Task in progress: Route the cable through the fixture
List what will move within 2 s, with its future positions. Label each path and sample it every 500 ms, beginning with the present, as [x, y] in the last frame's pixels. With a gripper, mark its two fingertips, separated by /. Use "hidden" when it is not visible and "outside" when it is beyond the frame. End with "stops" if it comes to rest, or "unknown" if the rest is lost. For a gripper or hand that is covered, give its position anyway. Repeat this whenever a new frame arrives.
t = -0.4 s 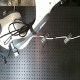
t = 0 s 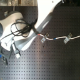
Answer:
white cable with colored tape: [38, 34] [39, 34] [39, 33] [39, 31] [39, 30]
robot's right gripper: [17, 37]/[18, 36] [22, 39]/[22, 38] [27, 36]/[27, 35] [26, 32]/[26, 31] [25, 31]/[25, 30]

